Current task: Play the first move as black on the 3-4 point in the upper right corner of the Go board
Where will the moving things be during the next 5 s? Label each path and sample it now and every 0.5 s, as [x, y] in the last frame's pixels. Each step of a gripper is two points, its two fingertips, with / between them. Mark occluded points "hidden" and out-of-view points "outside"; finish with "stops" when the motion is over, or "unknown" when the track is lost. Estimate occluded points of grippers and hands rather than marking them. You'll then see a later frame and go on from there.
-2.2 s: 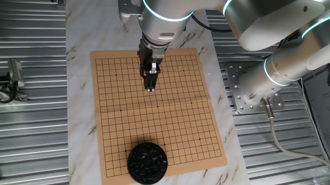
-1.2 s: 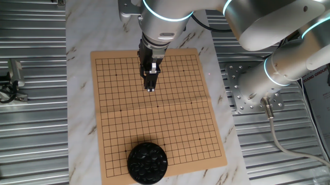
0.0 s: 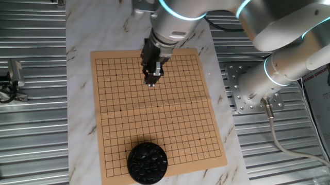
gripper: [146, 84]/[143, 62] [143, 78]/[142, 71] [143, 74]/[143, 74] [143, 74]/[143, 74] [143, 74]/[143, 74] [144, 74]/[144, 74] [144, 74]/[144, 74] [144, 74]/[144, 74] [145, 78]/[145, 78] [144, 83]/[144, 83] [143, 84]/[143, 84]

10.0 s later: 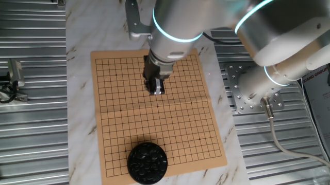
gripper: [147, 88]/[147, 88] [147, 97]/[147, 97] [148, 105]/[148, 105] [146, 113]/[146, 113] [146, 119]/[146, 119] [146, 125]/[146, 125] [147, 130]/[147, 130] [146, 135]/[146, 135] [147, 137]/[147, 137] [147, 140]/[147, 140] [148, 140]/[148, 140]

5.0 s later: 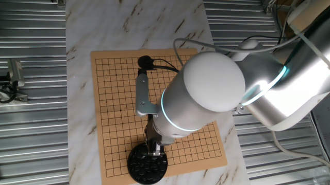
gripper: [148, 140]/[148, 140] [148, 140]/[148, 140] [147, 140]/[147, 140] [148, 140]/[148, 140] [148, 140]/[148, 140] [147, 141]/[147, 141] [147, 145]/[147, 145] [145, 149]/[145, 149] [145, 152]/[145, 152] [145, 154]/[145, 150] [145, 155]/[144, 149]

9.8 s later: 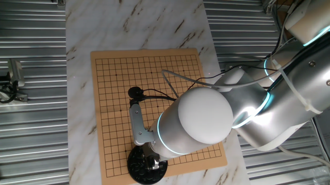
gripper: [144, 156]/[142, 150] [143, 153]/[143, 152] [143, 153]/[143, 152] [144, 153]/[144, 152] [144, 154]/[144, 152] [144, 150]/[143, 149] [141, 148]/[140, 147] [138, 140]/[138, 139] [135, 136]/[134, 135] [133, 132]/[132, 131] [132, 130]/[132, 129]

